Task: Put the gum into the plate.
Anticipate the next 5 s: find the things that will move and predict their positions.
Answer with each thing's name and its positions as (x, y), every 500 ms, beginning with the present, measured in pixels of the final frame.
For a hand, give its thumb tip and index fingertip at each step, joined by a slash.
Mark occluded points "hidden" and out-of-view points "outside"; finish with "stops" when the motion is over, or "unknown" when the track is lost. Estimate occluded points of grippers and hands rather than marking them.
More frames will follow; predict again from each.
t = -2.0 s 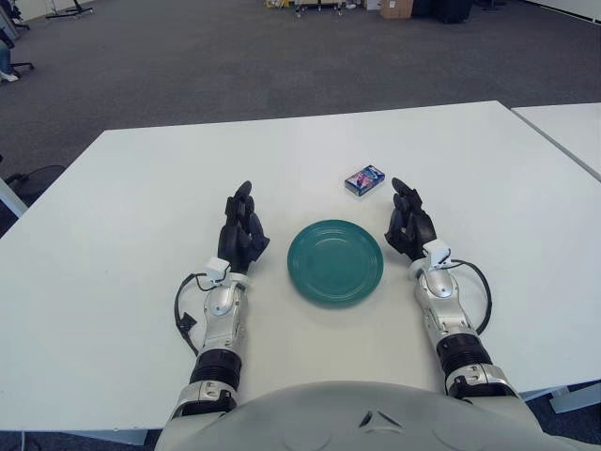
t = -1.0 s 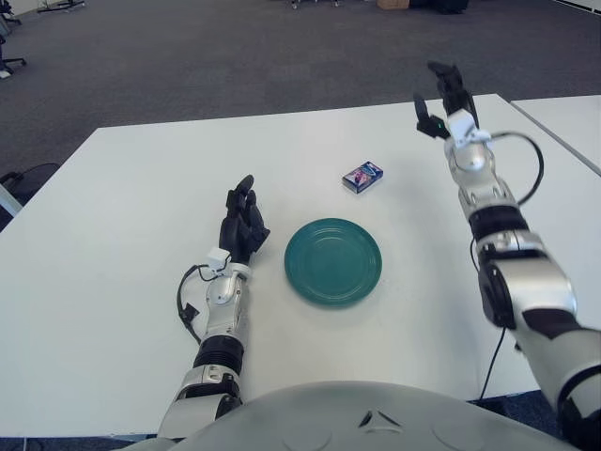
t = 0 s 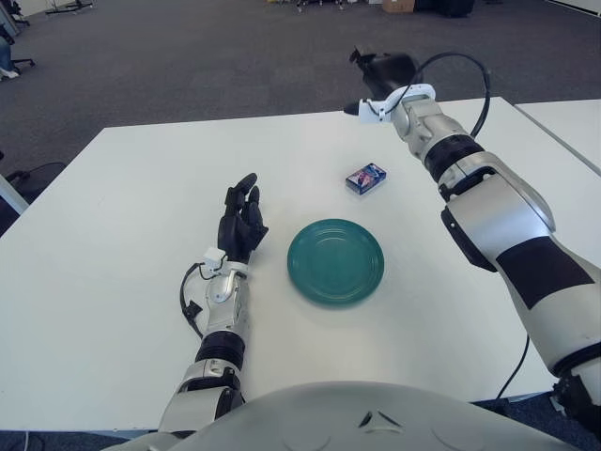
blue and pink gum pack: (364, 179) (364, 179) (364, 179) (364, 179) (363, 179) (362, 179) (368, 180) (375, 182) (384, 185) (402, 191) (397, 201)
right robot hand: (345, 110)/(352, 58) (358, 142)/(358, 97) (371, 169)/(369, 132) (376, 179)/(373, 146) (377, 188)/(370, 157) (377, 196)/(365, 168) (390, 202)/(375, 171) (402, 208)/(384, 174) (416, 214)/(396, 177) (438, 220)/(415, 181) (433, 228)/(408, 188)

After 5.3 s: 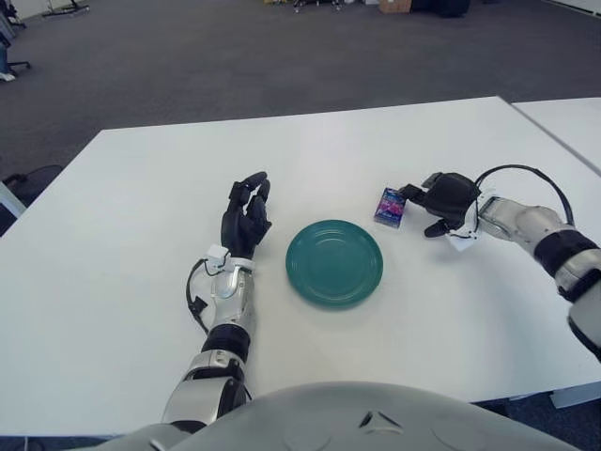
blue and pink gum pack: (391, 208) (380, 223) (380, 223) (380, 223) (380, 223) (380, 223) (380, 223) (380, 223) (382, 224) (384, 226) (386, 227)
right robot hand: (425, 233)/(399, 193) (430, 259)/(397, 215) (436, 263)/(401, 216) (434, 259)/(401, 213) (430, 248)/(398, 202) (414, 215)/(383, 168) (401, 218)/(366, 173) (397, 222)/(359, 182) (398, 231)/(359, 195) (401, 244)/(362, 211) (400, 248)/(362, 214)

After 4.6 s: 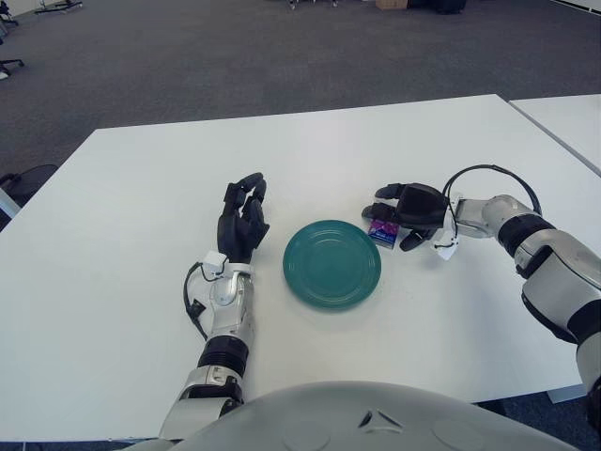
blue and pink gum pack: (385, 226) (386, 227) (388, 229) (391, 231) (392, 232) (387, 230) (376, 225) (369, 200) (364, 201) (354, 219) (351, 235)
green plate: (333, 263) (333, 263) (333, 263) (333, 263) (333, 263) (333, 263) (325, 269) stops
right robot hand: (401, 247)/(362, 214) (400, 248)/(362, 214) (400, 249)/(364, 217) (399, 251)/(366, 220) (398, 252)/(368, 221) (392, 250)/(367, 218) (382, 245)/(358, 213) (373, 222)/(351, 188) (370, 224)/(345, 190) (364, 241)/(332, 209) (365, 255)/(326, 228)

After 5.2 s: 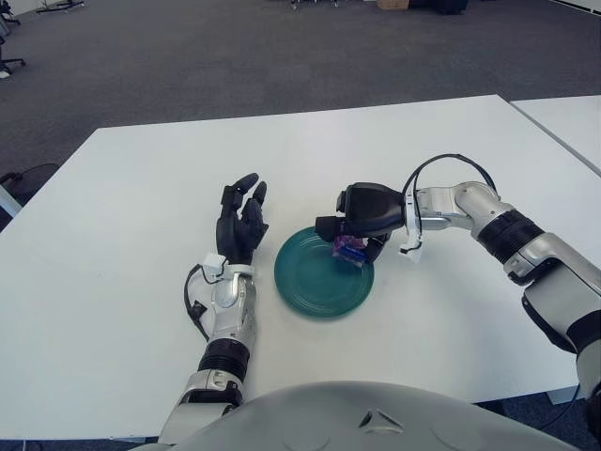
blue and pink gum pack: (352, 241) (350, 257) (335, 272) stops
left robot hand: (254, 200)/(255, 175) (253, 200)/(255, 175) (247, 200)/(250, 174) (240, 202)/(246, 175) (240, 202)/(248, 175) (242, 204)/(247, 174) (247, 202)/(249, 173) (251, 201)/(252, 172) (254, 203)/(253, 172) stops
right robot hand: (367, 260)/(325, 236) (365, 275)/(323, 251) (361, 272)/(316, 241) (362, 270)/(314, 241) (361, 267)/(304, 236) (358, 235)/(310, 191) (367, 188)/(350, 137) (381, 181)/(376, 147) (390, 196)/(387, 162) (396, 209)/(395, 176) (393, 213)/(392, 180)

